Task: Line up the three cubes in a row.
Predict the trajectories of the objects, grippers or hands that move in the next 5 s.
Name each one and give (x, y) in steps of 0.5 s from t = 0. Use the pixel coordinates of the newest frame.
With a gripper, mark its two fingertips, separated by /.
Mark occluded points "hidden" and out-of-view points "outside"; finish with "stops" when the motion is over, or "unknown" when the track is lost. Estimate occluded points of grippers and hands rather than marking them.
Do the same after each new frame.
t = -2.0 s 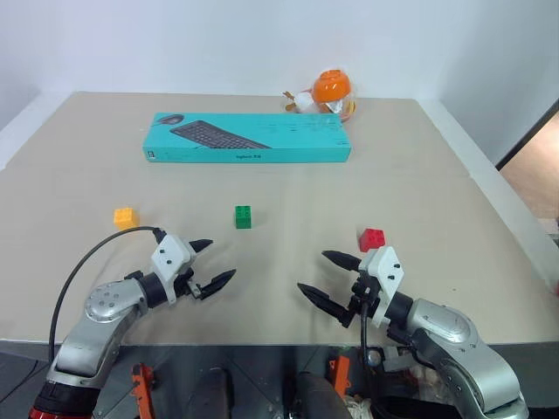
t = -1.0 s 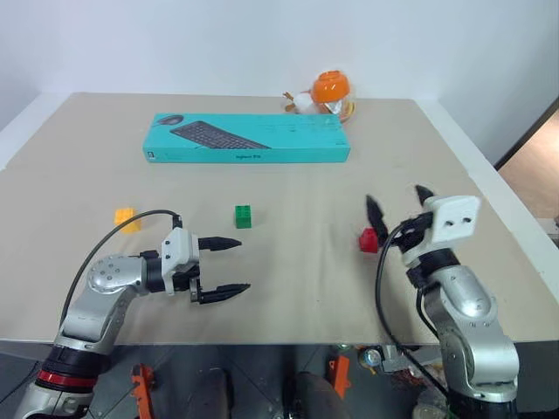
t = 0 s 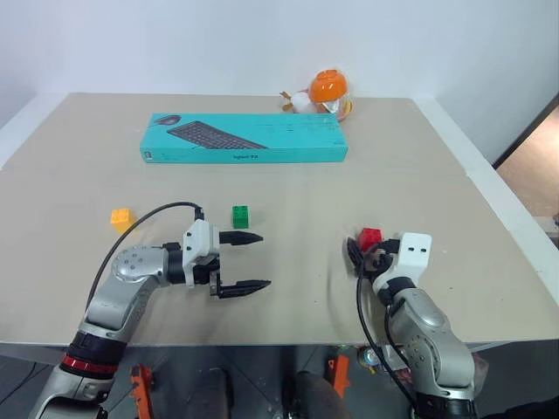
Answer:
red cube: (369, 240) (360, 235) (290, 230) (279, 248) (282, 251) (285, 252) stops
green cube: (240, 216) (237, 217) (237, 217) (237, 217) (237, 217) (237, 217) (238, 217) (239, 217) (239, 216) (240, 215) (217, 231)
left gripper: (264, 238)/(272, 282) (259, 235)/(269, 276) (223, 236)/(239, 271) (218, 236)/(237, 272) (217, 230)/(237, 264) (212, 211)/(238, 239) (219, 211)/(246, 234) (225, 211)/(253, 228) (231, 209)/(253, 220) (233, 208)/(254, 217) (211, 222)/(231, 234)
right gripper: (384, 239)/(348, 237) (370, 235)/(348, 238) (291, 226)/(283, 242) (280, 240)/(275, 259) (284, 231)/(280, 259) (286, 214)/(281, 250) (290, 208)/(283, 245) (294, 203)/(284, 241) (296, 200)/(285, 238) (297, 200)/(286, 238) (307, 208)/(295, 247)

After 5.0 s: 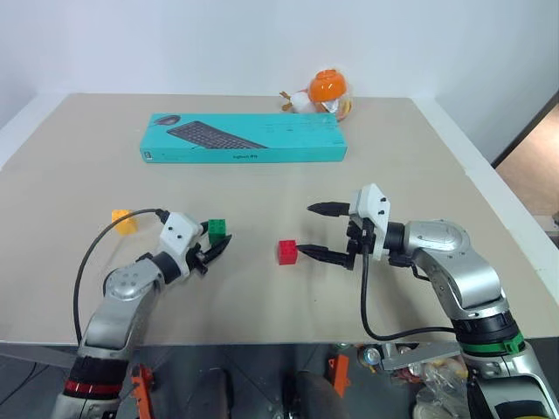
green cube: (217, 231) (235, 242) (236, 248) (238, 251) stops
yellow cube: (123, 221) (123, 221) (123, 221) (123, 221) hidden (123, 221) (123, 221) (125, 221) (138, 225) (167, 238) (197, 251)
left gripper: (211, 222)/(231, 234) (229, 232)/(250, 245) (230, 239)/(252, 252) (233, 242)/(256, 257) (189, 214)/(218, 229) (132, 199)/(170, 204) (108, 209)/(151, 207) (106, 215)/(141, 212) (130, 222)/(152, 225) (164, 232)/(180, 244) (197, 243)/(208, 263)
right gripper: (307, 208)/(295, 247) (311, 208)/(299, 245) (311, 207)/(299, 245) (312, 206)/(299, 244) (310, 200)/(297, 238) (303, 196)/(292, 234) (300, 198)/(291, 237) (301, 201)/(292, 240) (302, 204)/(293, 244) (307, 208)/(297, 250) (311, 212)/(301, 256)

